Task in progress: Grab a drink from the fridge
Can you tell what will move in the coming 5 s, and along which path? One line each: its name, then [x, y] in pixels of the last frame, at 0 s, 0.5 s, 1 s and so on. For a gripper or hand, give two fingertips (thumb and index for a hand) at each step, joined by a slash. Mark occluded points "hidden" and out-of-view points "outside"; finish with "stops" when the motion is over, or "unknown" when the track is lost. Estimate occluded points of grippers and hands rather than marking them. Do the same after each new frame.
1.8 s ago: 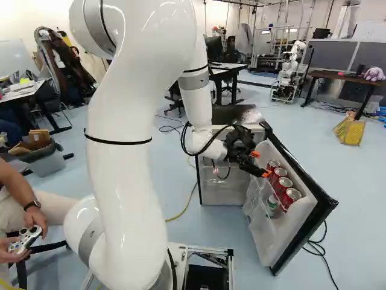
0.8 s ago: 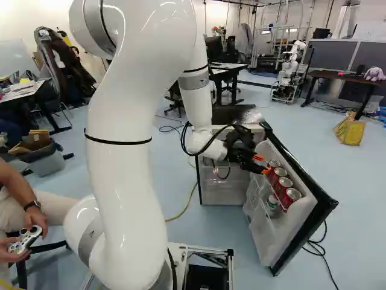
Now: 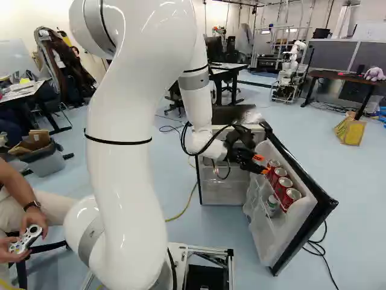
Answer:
robot's right gripper: [263, 161]/[271, 172] [263, 160]/[271, 172] [264, 160]/[272, 171] [265, 159]/[273, 171] [265, 159]/[273, 170] [265, 160]/[273, 172] [268, 160]/[275, 172] [268, 160]/[275, 171] [267, 159]/[275, 170] [268, 160]/[276, 171] [273, 160]/[280, 172]

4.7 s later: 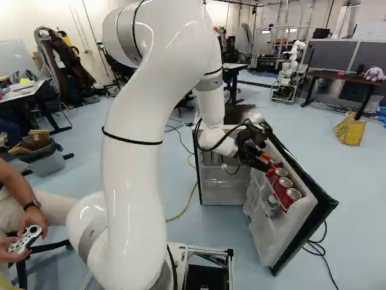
red soda can: [272, 170] [272, 169] [273, 168] [273, 167] [274, 167] [274, 167] [271, 168] [263, 168] [253, 166] [242, 163] [232, 158]
hand on the left: [20, 239]/[30, 251] [14, 245]/[31, 251] [20, 240]/[30, 251] stops
robot's right gripper: [270, 160]/[277, 172] [273, 160]/[280, 172] [275, 162]/[279, 170] [276, 162]/[281, 169] [278, 161]/[282, 168] [277, 160]/[282, 168] [274, 161]/[279, 168] [266, 160]/[271, 168] [255, 159]/[260, 166] [243, 156]/[249, 163] [231, 152]/[237, 157]

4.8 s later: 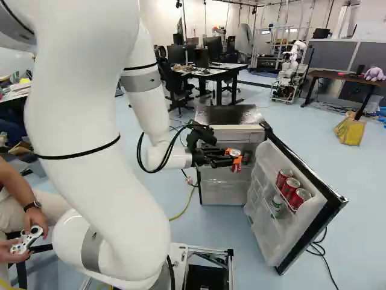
red soda can: [235, 161] [226, 155] [221, 151] [215, 147] [205, 139] [196, 133] [193, 133] [197, 129] [203, 123] [208, 118] [211, 115]
hand on the left: [20, 241]/[31, 252] [19, 240]/[30, 252] [19, 239]/[29, 252] [19, 238]/[29, 252] [18, 238]/[28, 253] [13, 240]/[28, 253] [10, 244]/[28, 253] [12, 244]/[29, 253] [15, 242]/[29, 253] [17, 241]/[29, 253] [19, 240]/[30, 253]
robot's right gripper: [236, 154]/[242, 160] [226, 148]/[232, 153] [221, 145]/[228, 149] [214, 140]/[221, 145] [204, 131]/[212, 135] [194, 126]/[203, 128] [189, 127]/[198, 127] [195, 126]/[204, 126] [201, 118]/[210, 119] [206, 112]/[215, 113] [210, 110]/[218, 110]

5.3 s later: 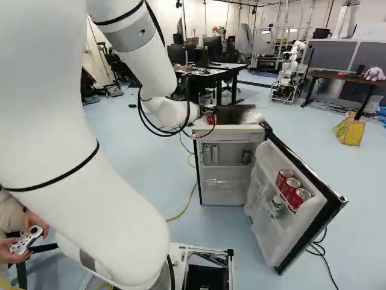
hand on the left: [19, 240]/[30, 253] [19, 240]/[30, 253] [19, 240]/[30, 253] [19, 242]/[30, 253] [18, 246]/[30, 253] [18, 248]/[30, 253] [17, 242]/[29, 253] stops
hand on the right: [26, 234]/[45, 237] [26, 234]/[45, 237] [25, 234]/[45, 237] [24, 234]/[45, 237] [24, 234]/[44, 237] [22, 234]/[44, 237] [19, 235]/[43, 237] [17, 237]/[43, 237] [16, 236]/[42, 238] outside [16, 237]/[41, 239]
robot's right gripper: [210, 109]/[218, 110] [209, 109]/[217, 110] [209, 110]/[217, 110] [209, 110]/[216, 110] [209, 110]/[216, 110] [204, 109]/[220, 111] [199, 112]/[222, 114] [202, 115]/[225, 119] [207, 120]/[232, 125] [214, 122]/[240, 129] [222, 126]/[248, 134]

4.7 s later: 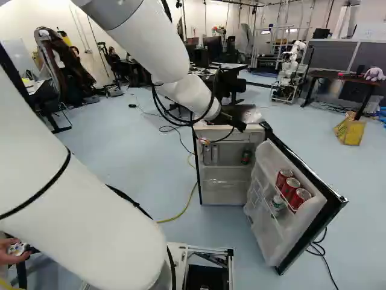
silver game controller: [24, 242] [24, 242] [24, 243] [21, 245] [13, 249] [3, 253] stops
hand on the left: [18, 240]/[29, 253] [19, 240]/[29, 254] [18, 242]/[29, 255] [16, 244]/[26, 257] [6, 249]/[14, 263] outside outside outside outside outside outside
hand on the right: outside [16, 237]/[41, 239] [18, 239]/[41, 239] [15, 241]/[40, 241] [5, 243]/[30, 247] [0, 245]/[16, 255] [0, 245]/[9, 258] stops
robot's right gripper: [217, 123]/[243, 131] [226, 126]/[253, 136] [238, 128]/[266, 139] [250, 129]/[279, 141] [262, 130]/[292, 144] [273, 133]/[303, 150] [285, 135]/[315, 154] [298, 137]/[329, 158] [304, 141]/[333, 164] [310, 148]/[338, 172] [310, 155]/[336, 179]

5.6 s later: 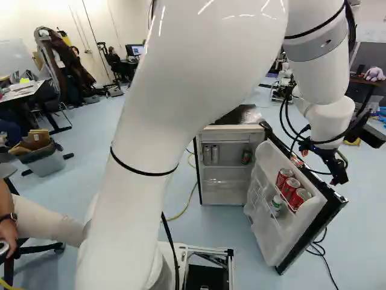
black mini fridge door: [290, 199] [286, 201] [270, 201] [253, 196] [242, 190] [239, 185] [235, 181] [232, 177] [231, 174] [231, 172] [230, 170]
robot's right gripper: [308, 158]/[334, 184] [300, 161]/[326, 189] [288, 162]/[313, 189] [276, 162]/[299, 188] [263, 161]/[286, 187] [251, 161]/[273, 186] [238, 159]/[260, 181] [225, 155]/[247, 174] [213, 152]/[235, 168] [203, 148]/[225, 161] [194, 146]/[216, 157]

